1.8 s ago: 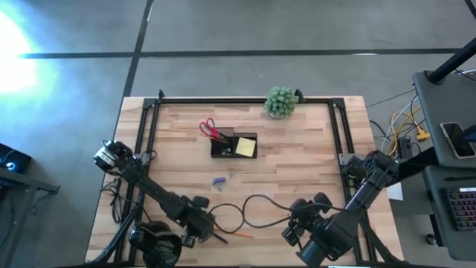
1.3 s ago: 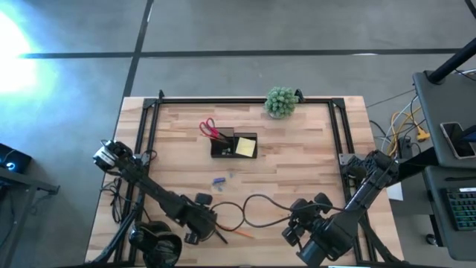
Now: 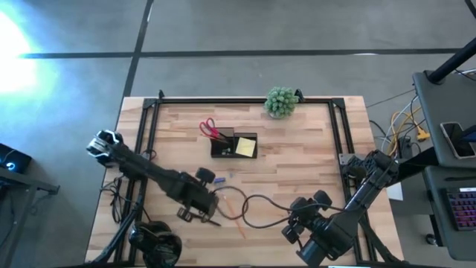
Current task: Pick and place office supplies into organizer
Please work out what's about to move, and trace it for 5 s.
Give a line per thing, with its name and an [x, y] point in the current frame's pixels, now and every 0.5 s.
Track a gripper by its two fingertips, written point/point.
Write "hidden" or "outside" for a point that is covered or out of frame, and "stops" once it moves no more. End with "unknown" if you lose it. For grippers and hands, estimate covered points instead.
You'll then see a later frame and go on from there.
black pen: [205, 220] [205, 220] [205, 220] [205, 220] [205, 219] [203, 215] [198, 197] hidden hidden [206, 124] [212, 128]
robot's left gripper: [203, 198]/[203, 198] [206, 208]/[204, 214] [204, 208]/[201, 217] [200, 214]/[198, 223] [201, 213]/[200, 220] [200, 217]/[200, 218] [192, 200]/[192, 200] [202, 152]/[202, 152] [198, 117]/[197, 117] [203, 118]/[203, 118] [211, 125]/[211, 125]
robot's right gripper: [289, 210]/[296, 203] [290, 211]/[296, 203] [291, 201]/[299, 195] [294, 196]/[302, 190] stops

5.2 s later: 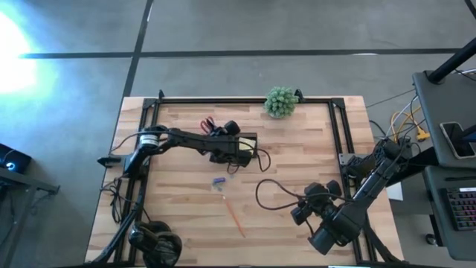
black pen: [214, 130] [220, 138] stops
robot's left gripper: [214, 126]/[214, 127] [221, 134]/[219, 136] [225, 133]/[221, 137] [225, 176]/[225, 182] [222, 204]/[218, 208] [227, 206]/[225, 212] [211, 198]/[211, 204] [208, 198]/[207, 203] stops
robot's right gripper: [297, 194]/[305, 188] [298, 194]/[306, 189] [298, 194]/[306, 189] [300, 196]/[308, 190] [301, 199]/[309, 194] [293, 236]/[299, 229] [259, 238]/[265, 234] [243, 241]/[245, 239] [244, 239]/[244, 239] [243, 237]/[243, 237] [243, 232]/[243, 232]

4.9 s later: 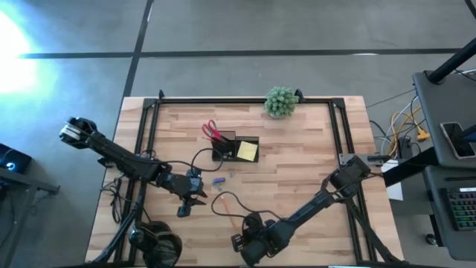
robot's right gripper: [244, 232]/[244, 232] [239, 240]/[239, 240] [236, 237]/[236, 237] [238, 236]/[238, 236] [232, 239]/[234, 238] [240, 237]/[243, 235] [238, 236]/[240, 234] [237, 238]/[238, 237] [233, 238]/[233, 238] [236, 231]/[236, 231] [236, 235]/[236, 235]

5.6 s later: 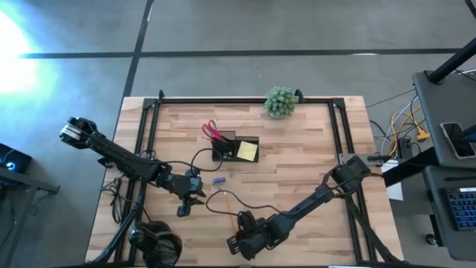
robot's left gripper: [206, 198]/[205, 203] [206, 197]/[205, 203] [207, 198]/[206, 203] [210, 199]/[209, 205] [212, 202]/[210, 208] [212, 202]/[210, 208] [213, 199]/[211, 205] [223, 195]/[220, 200] [225, 192]/[223, 198] [225, 193]/[222, 198] [228, 191]/[225, 196]

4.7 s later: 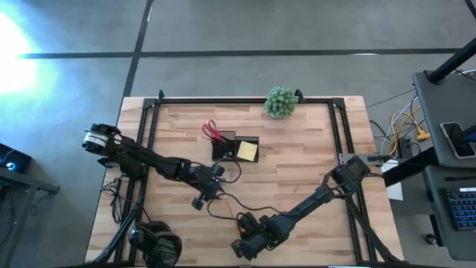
orange pencil: [234, 218] [236, 219] [240, 219] [240, 219] [237, 220] [239, 220] [235, 220] [232, 220] [231, 221] [228, 224] [226, 226]

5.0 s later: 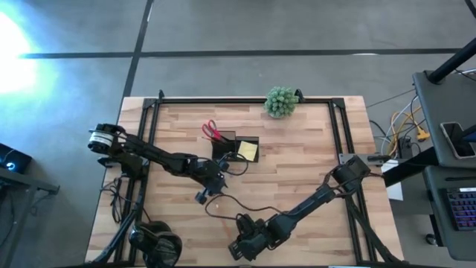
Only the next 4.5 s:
orange pencil: [226, 226] [225, 226] [226, 226] [226, 226] [226, 226] [227, 226] [232, 225] [236, 223] [242, 215] [247, 210]
robot's right gripper: [236, 240]/[236, 240] [233, 245]/[233, 245] [229, 251]/[229, 251] [234, 246]/[234, 246] [240, 242]/[240, 242] [240, 244]/[240, 244] [239, 241]/[239, 241] [234, 249]/[234, 249] [237, 244]/[237, 244] [250, 216]/[250, 216]

